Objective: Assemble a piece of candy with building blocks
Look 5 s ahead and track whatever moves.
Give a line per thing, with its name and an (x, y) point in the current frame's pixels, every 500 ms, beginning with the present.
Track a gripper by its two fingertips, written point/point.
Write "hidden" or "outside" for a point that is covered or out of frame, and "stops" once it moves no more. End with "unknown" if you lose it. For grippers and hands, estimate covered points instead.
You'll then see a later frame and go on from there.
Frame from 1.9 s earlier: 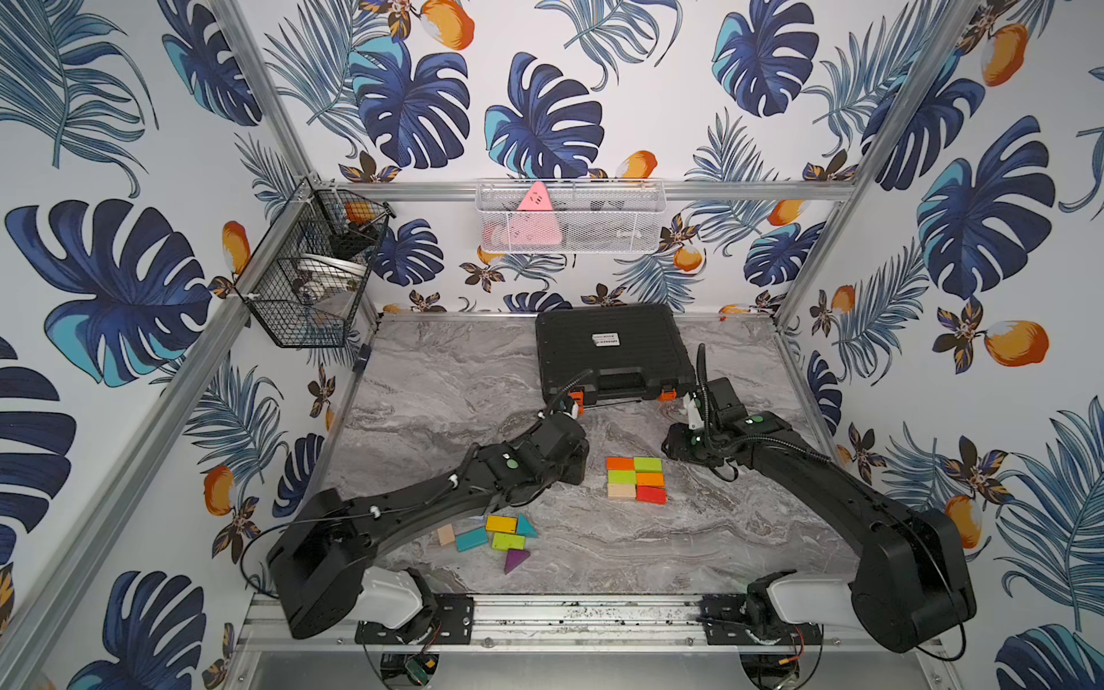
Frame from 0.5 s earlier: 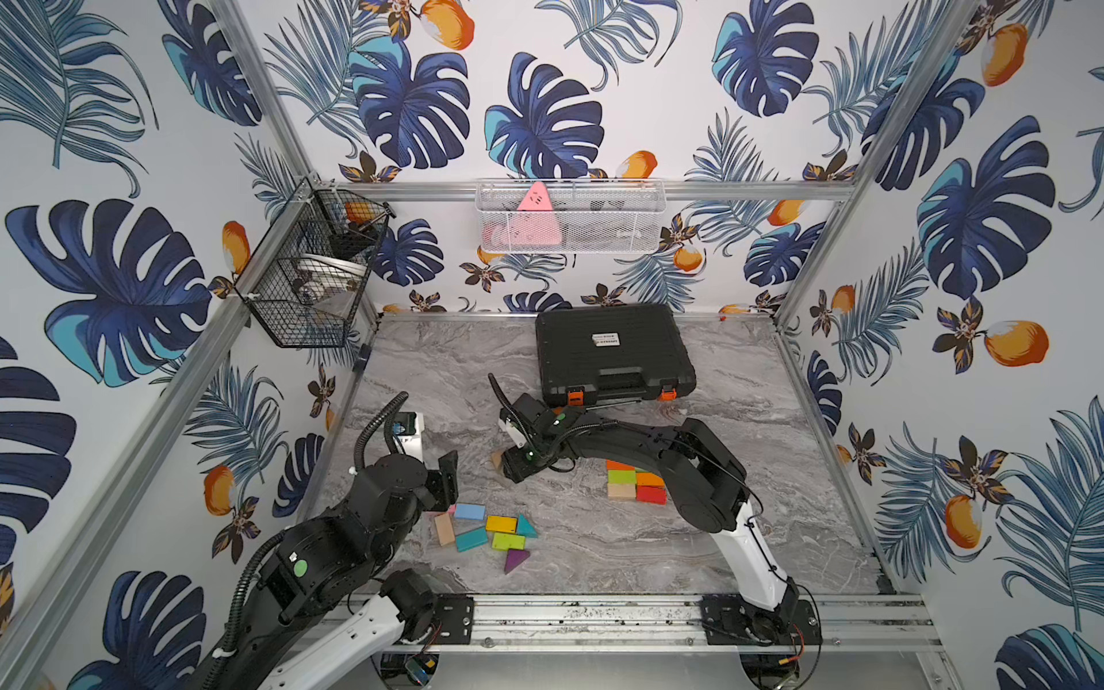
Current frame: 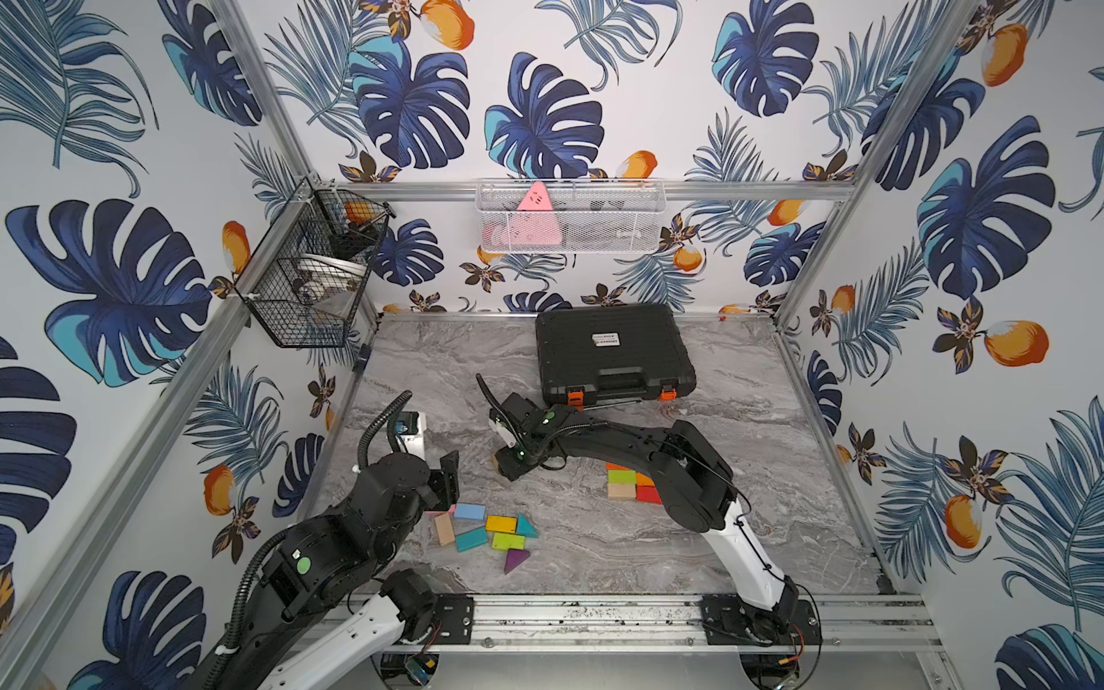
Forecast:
robot's right gripper: (501, 472)/(518, 461) (506, 472)/(516, 465) (525, 460)/(534, 451) (604, 441)/(611, 431) (628, 433)/(633, 425) (629, 444)/(632, 435) stops

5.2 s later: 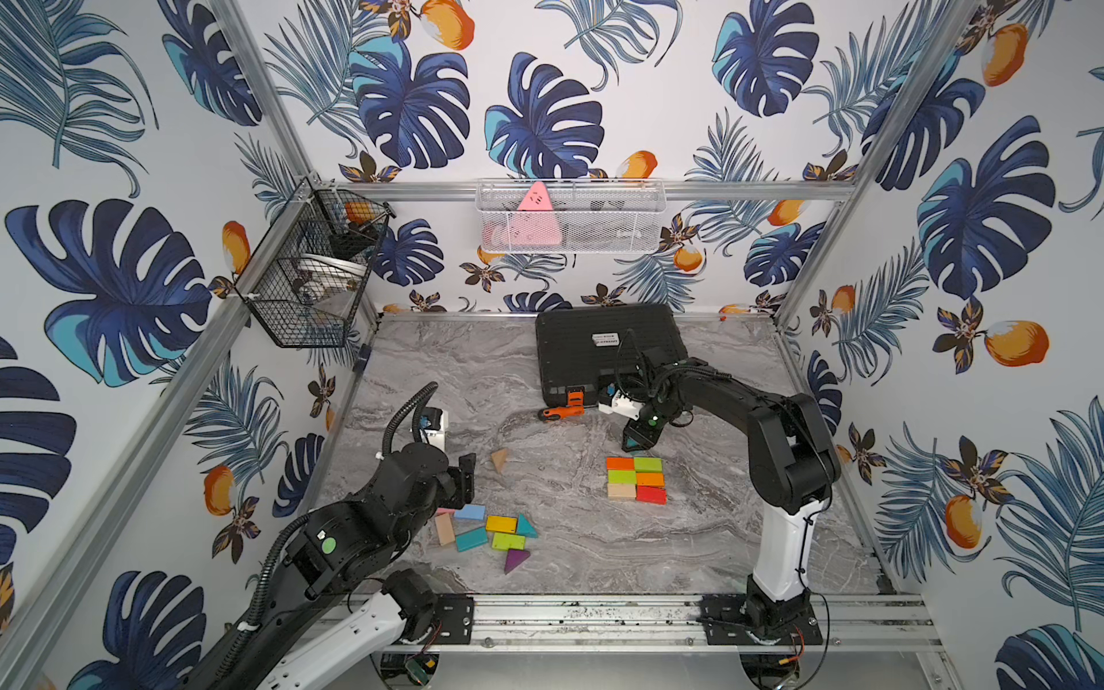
natural wood triangular block: (499, 459) (499, 459) hidden hidden hidden hidden hidden hidden (548, 491) (568, 497) hidden
robot's left gripper: (437, 453)/(475, 457) (437, 453)/(476, 457) (458, 453)/(496, 459) (479, 460)/(514, 459) (486, 459)/(511, 456) (486, 456)/(509, 453) (490, 454)/(506, 453) (494, 455)/(507, 454) (543, 455)/(554, 458) (544, 475)/(572, 486) (552, 489)/(571, 496)
robot's right gripper: (624, 450)/(630, 438) (623, 452)/(629, 440) (617, 409)/(632, 392) (635, 424)/(654, 413) (633, 425)/(651, 416) (631, 427)/(650, 418) (630, 428)/(648, 419) (630, 428)/(648, 419) (638, 426)/(658, 417) stops

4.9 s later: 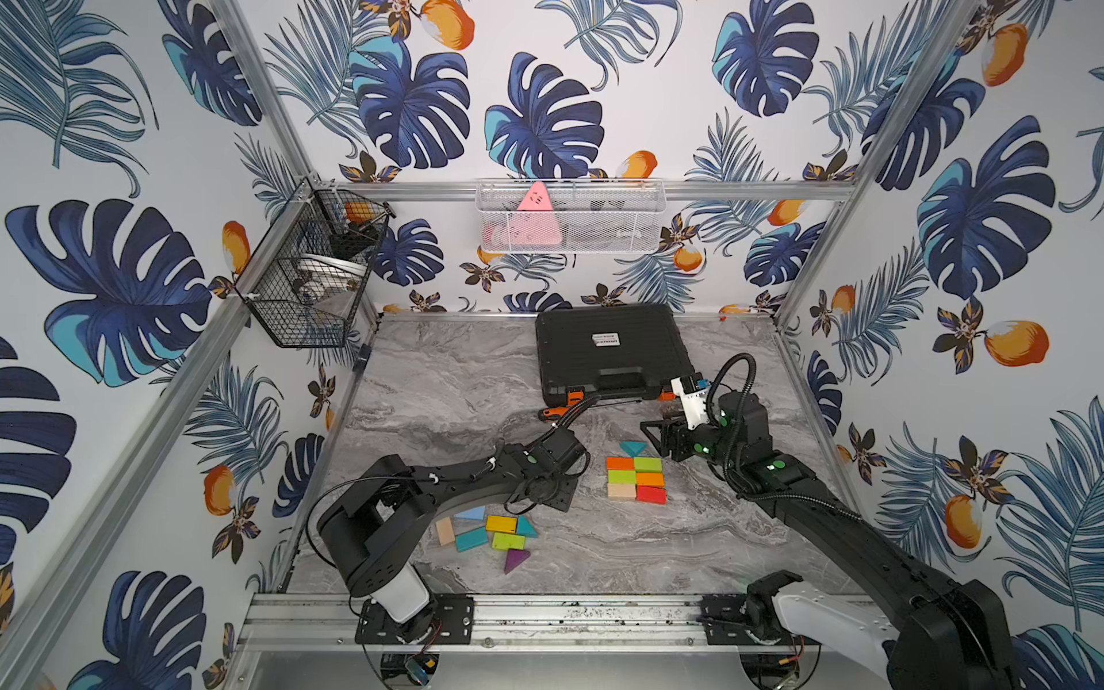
natural wood triangular block: hidden (574, 500) (570, 500) (568, 500) (568, 500) (561, 497) (559, 469) (565, 448) hidden hidden hidden
robot's left gripper: (547, 487)/(569, 495) (566, 487)/(568, 488) (558, 487)/(559, 487) (509, 461)/(527, 462) (500, 466)/(523, 468) (499, 465)/(522, 467) (503, 455)/(530, 460) (527, 431)/(551, 482) (569, 431)/(575, 489) (578, 442)/(579, 495) (578, 445)/(578, 484)
robot's right gripper: (641, 425)/(663, 417) (640, 427)/(661, 418) (609, 451)/(627, 436) (574, 515)/(589, 489) (562, 515)/(577, 496) (561, 509)/(567, 501) (557, 485)/(564, 478) (568, 449)/(571, 443) (572, 466)/(575, 461) stops

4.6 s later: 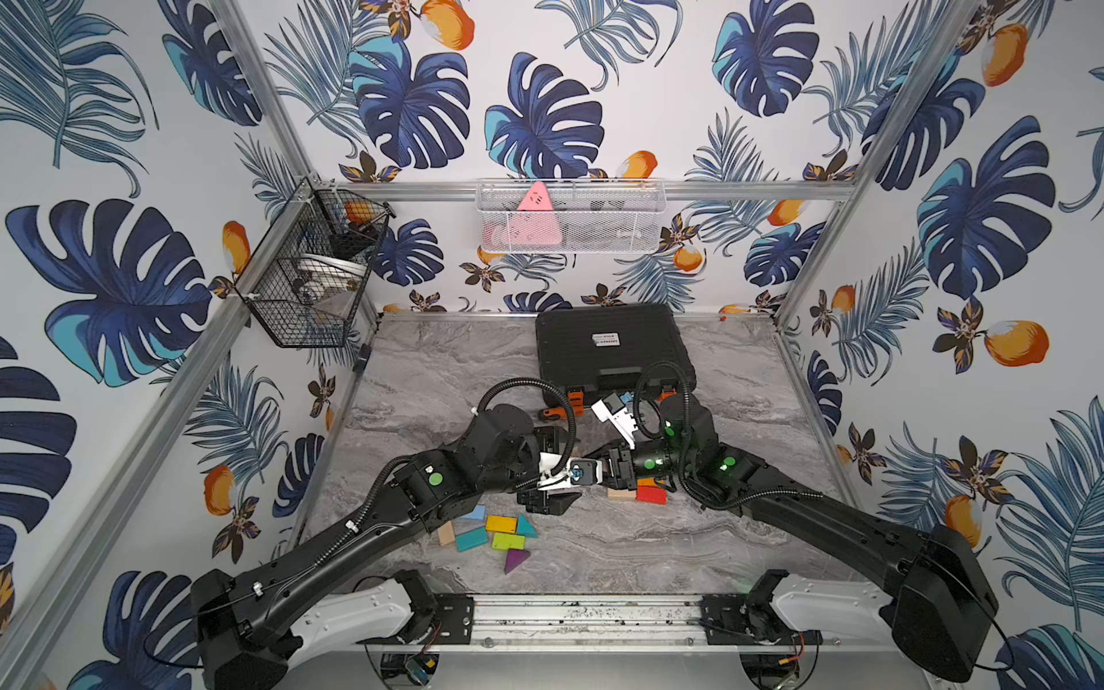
robot's left gripper: (579, 443)/(579, 493) (577, 446)/(578, 481) (569, 449)/(572, 481) (599, 493)/(591, 524) (629, 534)/(609, 555) (642, 538)/(617, 557) (646, 526)/(618, 555) (624, 520)/(633, 569) (614, 529)/(631, 561) (614, 538)/(623, 556) (621, 531)/(627, 541)
robot's right gripper: (571, 472)/(573, 468) (569, 472)/(572, 468) (578, 464)/(584, 455) (649, 436)/(666, 435) (687, 432)/(705, 441) (682, 438)/(700, 447) stops

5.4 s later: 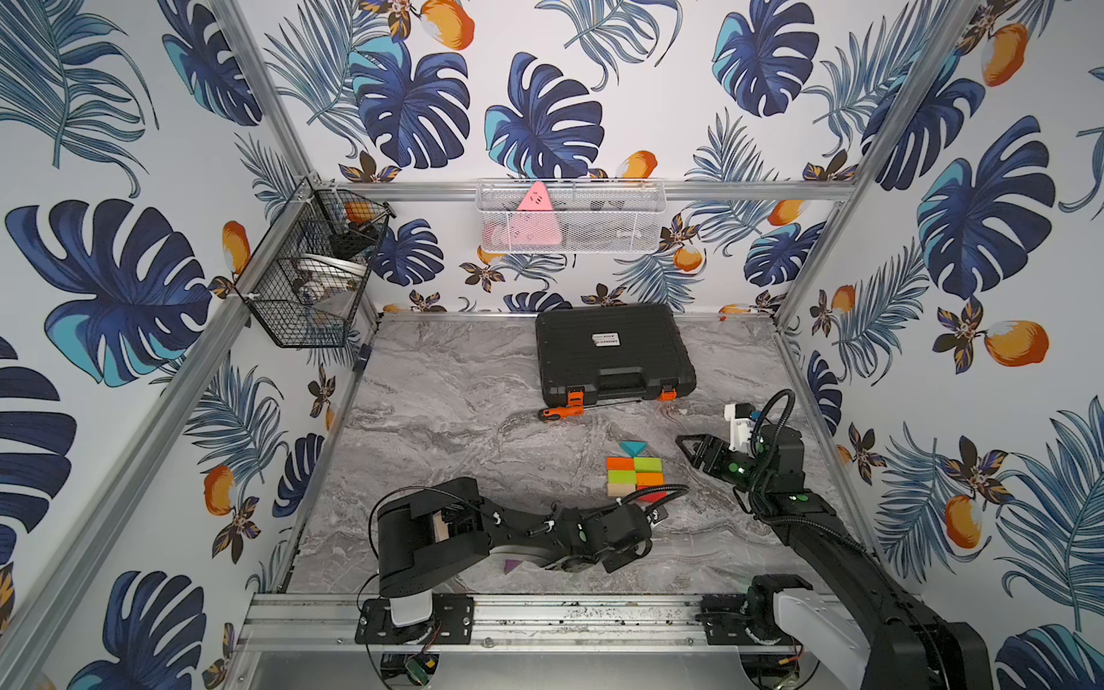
robot's left gripper: (624, 527)/(629, 536) (622, 521)/(626, 533) (620, 519)/(623, 527) (623, 517)/(627, 527) (626, 515)/(630, 523) (624, 514)/(628, 521) (621, 511)/(626, 521) (620, 511)/(624, 521) (622, 511)/(625, 518) (613, 504)/(622, 525) (556, 456)/(579, 479)
robot's right gripper: (677, 439)/(694, 446) (676, 440)/(693, 447) (675, 440)/(692, 448) (675, 440)/(692, 448) (674, 440)/(691, 448) (674, 440)/(691, 448) (673, 440)/(690, 448) (674, 440)/(691, 447) (673, 440)/(690, 447) (673, 440)/(690, 448) (633, 447)/(649, 445)

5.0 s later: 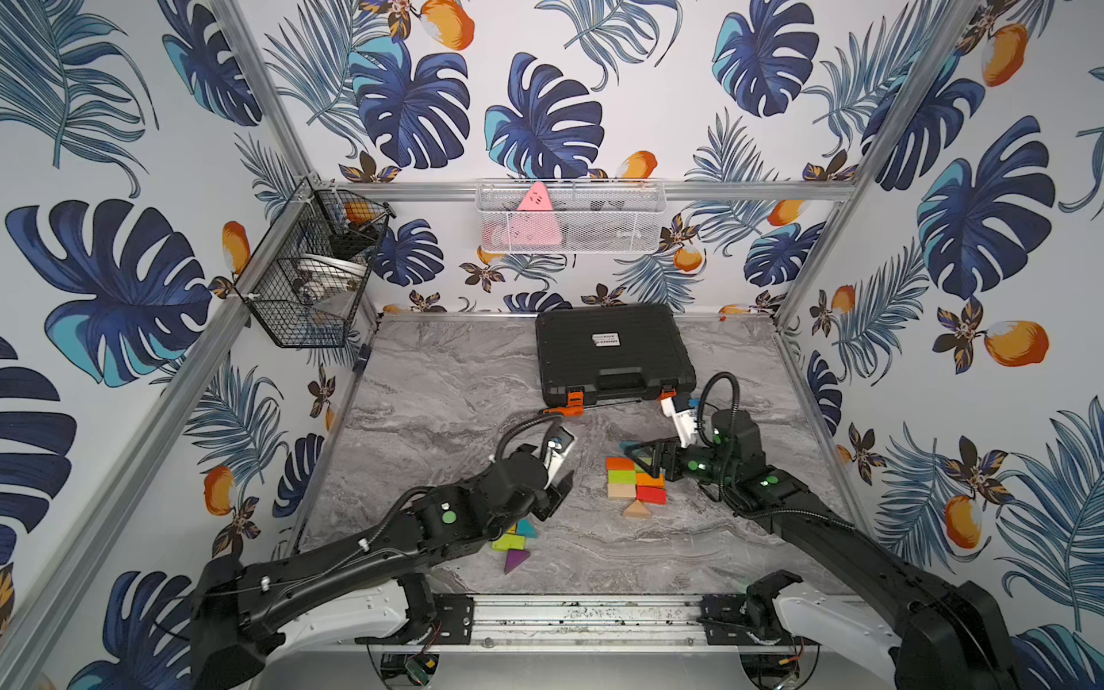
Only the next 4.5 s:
robot's left gripper: (546, 450)/(572, 472) (447, 435)/(481, 440) (443, 440)/(480, 445) (441, 440)/(479, 446) (440, 441)/(478, 447) (442, 441)/(480, 448) (445, 442)/(484, 448) (445, 441)/(486, 449) (447, 441)/(494, 452) (441, 473)/(483, 468)
robot's right gripper: (626, 450)/(642, 447) (520, 513)/(537, 493) (490, 533)/(503, 510) (494, 525)/(500, 511) (500, 506)/(506, 495) (513, 475)/(518, 465) (516, 463)/(519, 453) (516, 463)/(521, 444) (530, 440)/(541, 415) (577, 408)/(608, 386)

